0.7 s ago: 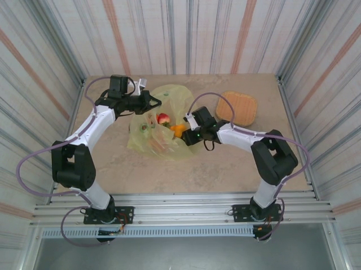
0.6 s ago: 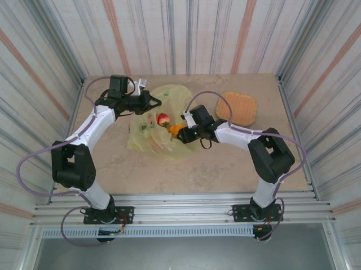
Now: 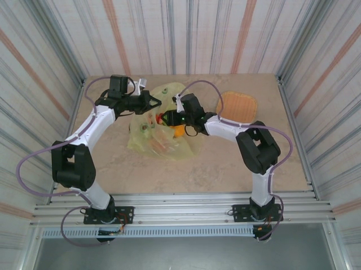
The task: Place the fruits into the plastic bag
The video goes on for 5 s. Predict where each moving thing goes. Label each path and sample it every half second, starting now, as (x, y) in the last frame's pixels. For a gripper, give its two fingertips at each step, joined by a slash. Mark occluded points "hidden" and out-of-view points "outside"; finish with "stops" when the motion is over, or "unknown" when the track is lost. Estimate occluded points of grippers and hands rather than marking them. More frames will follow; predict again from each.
yellow translucent plastic bag: (163, 122) (163, 122) (164, 123) (164, 123) (166, 123) (166, 123) (166, 123) (166, 123) (182, 115) (182, 114) (183, 112)
orange fruit: (178, 130) (179, 131) (179, 132) (179, 130) (179, 128) (179, 128) (179, 128) (179, 128) (191, 128) (193, 130) (195, 131)
red and yellow apple: (162, 119) (162, 119) (162, 119) (162, 118) (162, 119) (162, 119) (162, 119) (162, 119) (177, 122) (181, 120) (186, 119)
green fruit: (144, 130) (145, 130) (145, 130) (146, 130) (146, 130) (147, 130) (147, 130) (147, 130) (174, 137) (175, 138) (176, 140)
reddish oblong fruit: (159, 146) (159, 146) (160, 146) (160, 146) (160, 146) (160, 146) (160, 146) (160, 146) (189, 143) (190, 144) (192, 145)
robot's right gripper: (162, 117)/(172, 116) (153, 120)/(163, 119) (155, 123)/(166, 122) (164, 122)/(174, 121) (181, 113)/(193, 112) (202, 119)/(216, 119) (197, 133)/(206, 135) (200, 132)/(200, 132) (204, 111)/(204, 111) (204, 102)/(204, 102) (203, 107)/(203, 107)

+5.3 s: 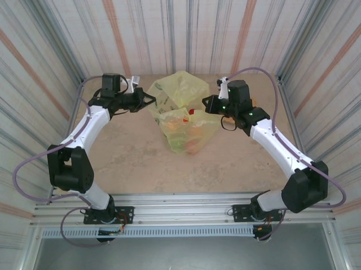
robot's left gripper: (155, 100)/(155, 100) (152, 100)/(155, 97) (146, 100)/(153, 94) (135, 95)/(146, 89) (115, 95)/(133, 89) (106, 119)/(126, 114) (107, 125)/(127, 125) (109, 127)/(127, 127) stops
robot's right gripper: (203, 101)/(203, 101) (202, 102)/(207, 103) (209, 100)/(221, 102) (223, 99)/(244, 100) (240, 116)/(261, 120) (244, 122)/(264, 127) (240, 125)/(260, 127) (243, 124)/(261, 127) (240, 122)/(259, 124) stops

